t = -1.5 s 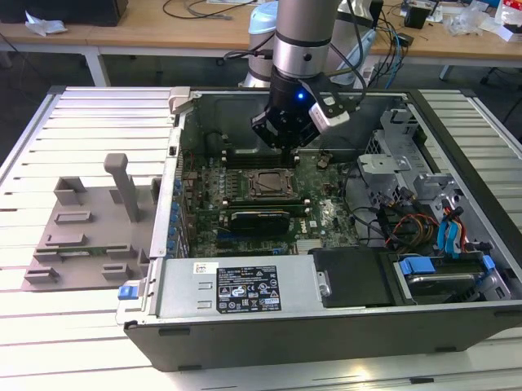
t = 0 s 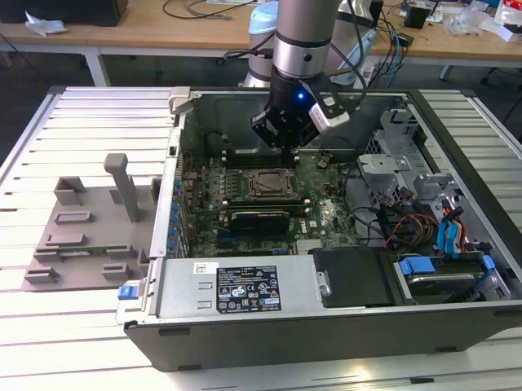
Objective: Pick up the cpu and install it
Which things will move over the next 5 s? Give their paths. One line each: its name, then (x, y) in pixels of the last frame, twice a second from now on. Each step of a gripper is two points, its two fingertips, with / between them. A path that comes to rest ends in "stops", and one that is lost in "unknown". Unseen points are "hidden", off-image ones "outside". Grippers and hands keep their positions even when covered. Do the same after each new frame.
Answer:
gripper: (283, 161)/(283, 161) (284, 163)/(283, 163) (284, 167)/(284, 167) (285, 170)/(284, 170) (284, 170)/(283, 170) (283, 183)/(283, 183) (271, 188)/(271, 188) (262, 192)/(262, 192) (256, 196)/(255, 196) (253, 199)/(252, 199) (249, 200)/(249, 200)

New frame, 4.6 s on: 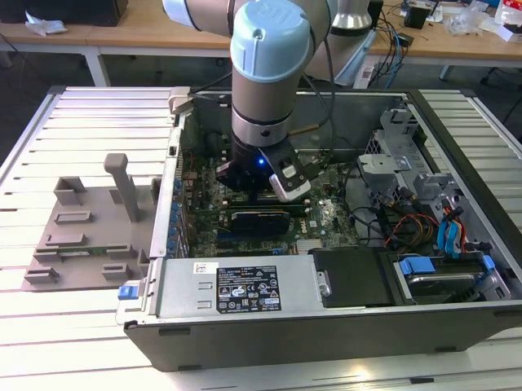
gripper: (252, 199)/(252, 199) (248, 200)/(248, 200) (248, 198)/(247, 198) (246, 197)/(245, 197) (246, 196)/(245, 196) (246, 192)/(246, 192) (260, 191)/(260, 191) (264, 185)/(264, 185) (268, 179)/(268, 179) (269, 173)/(269, 173) (271, 168)/(271, 168)

